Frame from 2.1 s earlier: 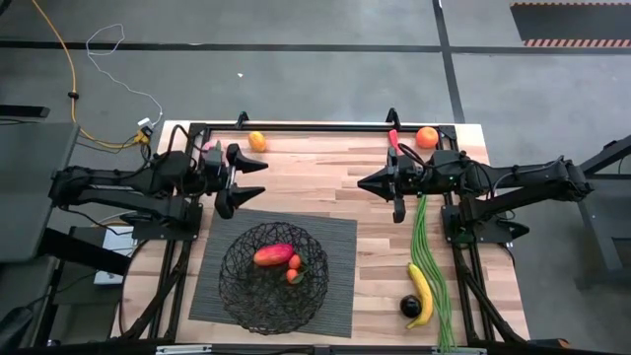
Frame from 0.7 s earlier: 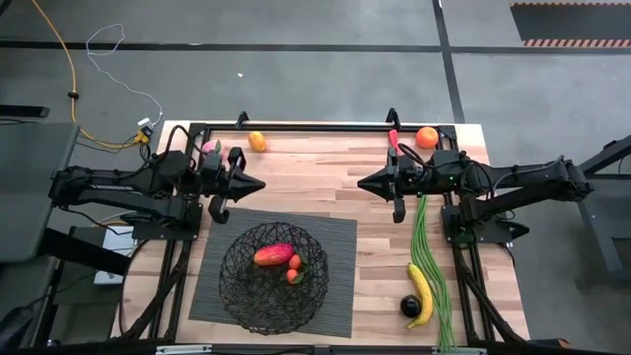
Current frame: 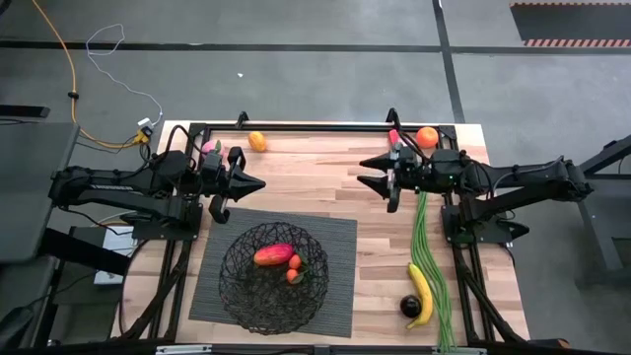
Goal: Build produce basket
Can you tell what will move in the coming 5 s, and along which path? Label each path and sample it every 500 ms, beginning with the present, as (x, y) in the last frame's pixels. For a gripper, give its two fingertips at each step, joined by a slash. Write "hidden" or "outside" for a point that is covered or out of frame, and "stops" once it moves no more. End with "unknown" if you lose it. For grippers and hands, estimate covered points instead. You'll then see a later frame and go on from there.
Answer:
red chili pepper: (395, 147) (395, 147) (395, 147) (395, 147) (395, 147) (394, 147) (393, 147) (391, 139) (364, 140) (339, 158) (328, 181)
robot's right gripper: (356, 178)/(359, 165) (355, 185)/(361, 163) (380, 143)/(400, 138) (384, 146)/(404, 145) (385, 155)/(400, 154) (389, 155)/(397, 154) (392, 155)/(395, 154) (391, 149)/(393, 148) (366, 137)/(368, 135) (337, 179)/(338, 176) (320, 206)/(321, 203)

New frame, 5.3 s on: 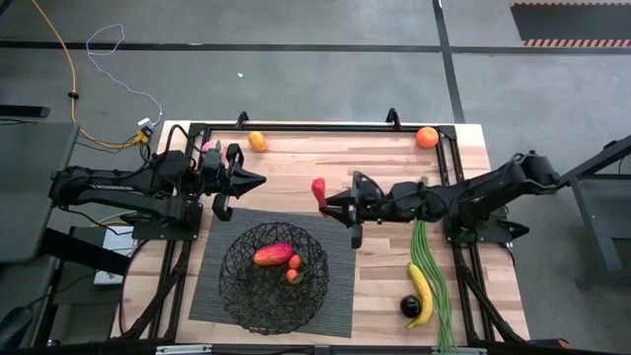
robot's left gripper: (266, 180)/(266, 180) (266, 180)/(266, 180) (266, 180)/(266, 180) (266, 176)/(266, 177) (299, 178)/(298, 195) (330, 177)/(330, 199) (338, 175)/(340, 196) (339, 181)/(339, 194) stops
robot's right gripper: (319, 208)/(319, 205) (330, 205)/(330, 202) (329, 202)/(329, 199) (329, 202)/(329, 199) (329, 202)/(329, 199) (329, 202)/(329, 199) (329, 203)/(329, 200) (329, 203)/(329, 200) (329, 203)/(329, 200) (329, 206)/(329, 197) (330, 209)/(331, 189)

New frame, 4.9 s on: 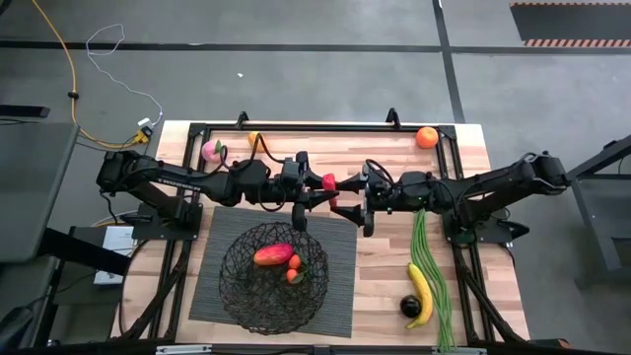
red chili pepper: (330, 189) (311, 187) (291, 184) (273, 190) (263, 228) (252, 266) (252, 274) (252, 278) (254, 275) stops
gray placemat: (277, 271) (277, 271) (277, 271) (277, 271) (277, 271) (277, 271) (277, 271) (279, 270) (283, 267) (287, 265) (288, 264)
robot's left gripper: (339, 185)/(339, 192) (338, 186)/(338, 193) (325, 182)/(325, 189) (270, 172)/(270, 179) (254, 177)/(253, 184) (261, 268)/(258, 274) (263, 286)/(258, 291) (256, 284)/(250, 287) (258, 282)/(252, 285) (263, 277)/(257, 279) (263, 276)/(257, 278)
robot's right gripper: (330, 209)/(331, 189) (366, 191)/(370, 171) (391, 184)/(393, 168) stops

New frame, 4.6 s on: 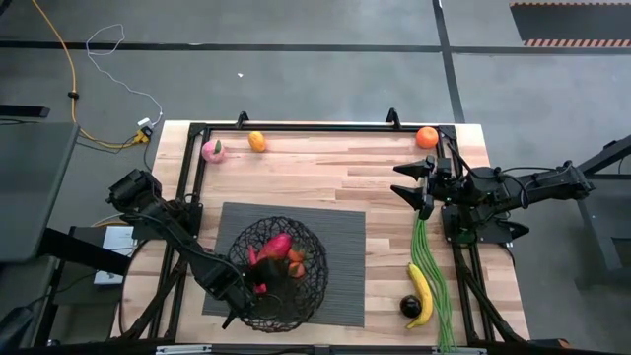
robot's left gripper: (263, 276)/(258, 278) (263, 277)/(257, 279) (262, 277)/(255, 280) (264, 275)/(254, 281) (265, 265)/(253, 273) (278, 196)/(275, 213) (260, 166)/(260, 180) stops
robot's right gripper: (390, 186)/(393, 169) (390, 184)/(393, 167) (390, 184)/(393, 168) (390, 185)/(393, 168) (390, 185)/(393, 168) (390, 185)/(393, 169) (385, 187)/(389, 171) (386, 185)/(389, 167) (386, 184)/(389, 166) (399, 176)/(415, 173) (416, 186)/(435, 186)

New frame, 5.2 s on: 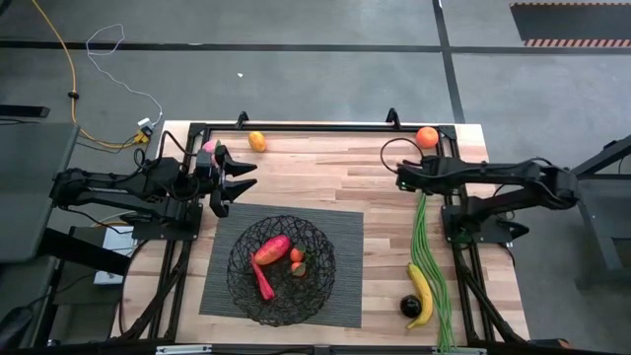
bundle of long green beans: (428, 264) (428, 264) (428, 264) (426, 264) (425, 263) (421, 248) (411, 191) (386, 179) (366, 161) (355, 136) (339, 136)
robot's left gripper: (257, 167)/(257, 180) (256, 164)/(257, 177) (256, 164)/(257, 177) (256, 162)/(257, 174) (256, 161)/(257, 173) (255, 160)/(257, 172) (255, 158)/(257, 169) (281, 153)/(286, 170) (314, 139)/(320, 161) (327, 139)/(331, 162) (324, 129)/(331, 154)
robot's right gripper: (415, 183)/(435, 185) (410, 185)/(428, 186) (408, 186)/(426, 186) (409, 186)/(419, 185) (412, 186)/(414, 185) (407, 167)/(409, 167) (407, 119)/(409, 118) (375, 116)/(377, 114) (366, 109)/(368, 106) (364, 96)/(365, 94) (344, 97)/(344, 94)

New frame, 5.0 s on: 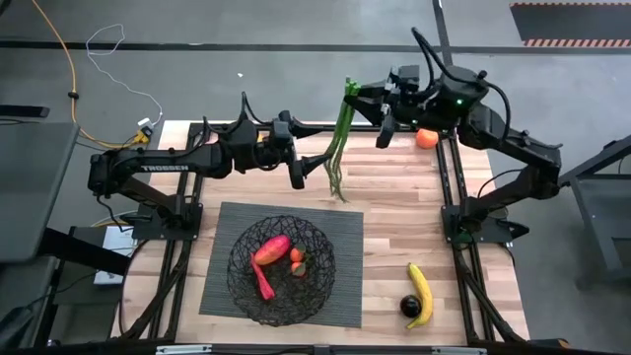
bundle of long green beans: (339, 136) (335, 136) (332, 136) (340, 123) (338, 122) (340, 122) (341, 119) (341, 120) (342, 121) (343, 131) (334, 136)
robot's left gripper: (324, 129)/(331, 154) (328, 133)/(333, 159) (337, 139)/(341, 163) (336, 145)/(340, 169) (345, 149)/(349, 174) (345, 152)/(349, 174) (345, 146)/(349, 166) (345, 153)/(348, 164) (347, 156)/(347, 158) (340, 164)/(340, 164) (305, 153)/(305, 153)
robot's right gripper: (344, 97)/(344, 94) (328, 105)/(329, 101) (328, 102)/(329, 99) (347, 83)/(347, 79) (348, 81)/(348, 78) (350, 78)/(350, 75) (351, 77)/(351, 73) (351, 76)/(351, 73) (351, 76)/(351, 73) (362, 78)/(363, 75) (359, 103)/(358, 99)

